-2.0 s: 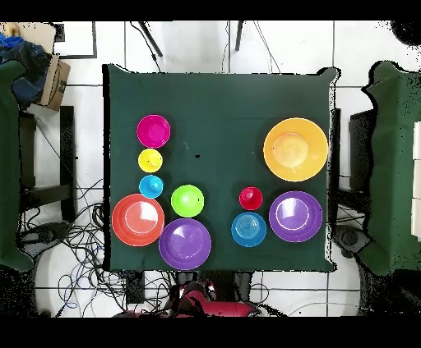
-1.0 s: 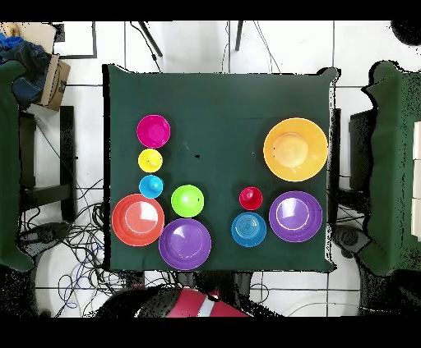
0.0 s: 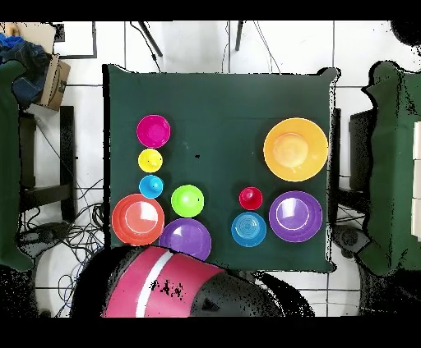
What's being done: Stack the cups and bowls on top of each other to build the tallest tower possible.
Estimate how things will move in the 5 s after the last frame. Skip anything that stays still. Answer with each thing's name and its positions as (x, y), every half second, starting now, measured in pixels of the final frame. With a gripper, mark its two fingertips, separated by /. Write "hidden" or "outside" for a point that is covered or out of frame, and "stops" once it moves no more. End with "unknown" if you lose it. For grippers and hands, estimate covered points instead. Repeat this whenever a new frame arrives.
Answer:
gripper: (205, 278)/(216, 276) (204, 271)/(216, 270) (203, 261)/(215, 260) (202, 258)/(214, 257) (203, 257)/(214, 256) (202, 256)/(214, 255) (203, 255)/(214, 253) (203, 253)/(214, 252) (203, 253)/(215, 252) (204, 251)/(215, 249) (205, 248)/(216, 247)

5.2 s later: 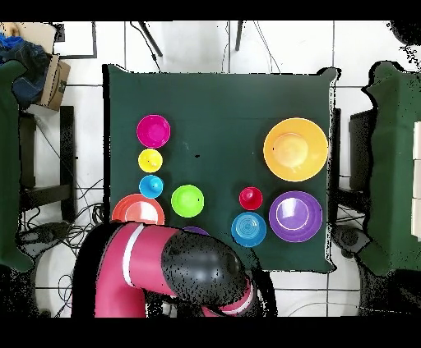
gripper: (205, 247)/(216, 246) (205, 247)/(216, 246) (205, 247)/(216, 246) (207, 247)/(214, 246) (208, 247)/(212, 246) (208, 247)/(212, 246) (208, 247)/(212, 246) (210, 255)/(212, 255) (210, 260)/(212, 260) stops

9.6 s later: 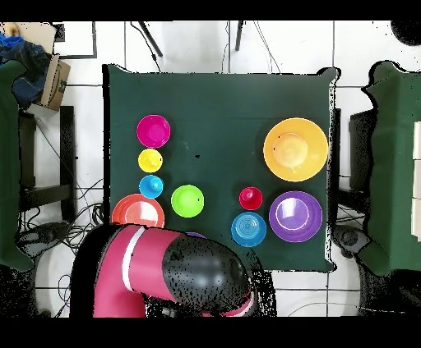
purple bowl: (190, 257) hidden hidden (189, 257) (189, 257) (189, 257) (189, 257) (189, 258) (189, 261) (187, 265) (187, 266)
gripper: (205, 258)/(216, 256) (205, 257)/(216, 255) (205, 257)/(216, 255) (205, 257)/(216, 255) (205, 257)/(216, 255) (207, 256)/(213, 255) (207, 255)/(213, 255) (207, 254)/(212, 254) (207, 263)/(211, 263) (208, 270)/(210, 270) (208, 270)/(209, 270)

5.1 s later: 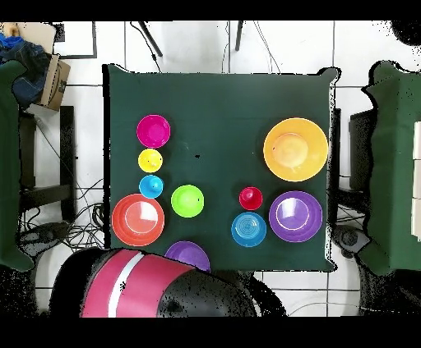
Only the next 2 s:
purple bowl: (187, 266) (186, 268) (188, 275) (188, 274) (187, 272)

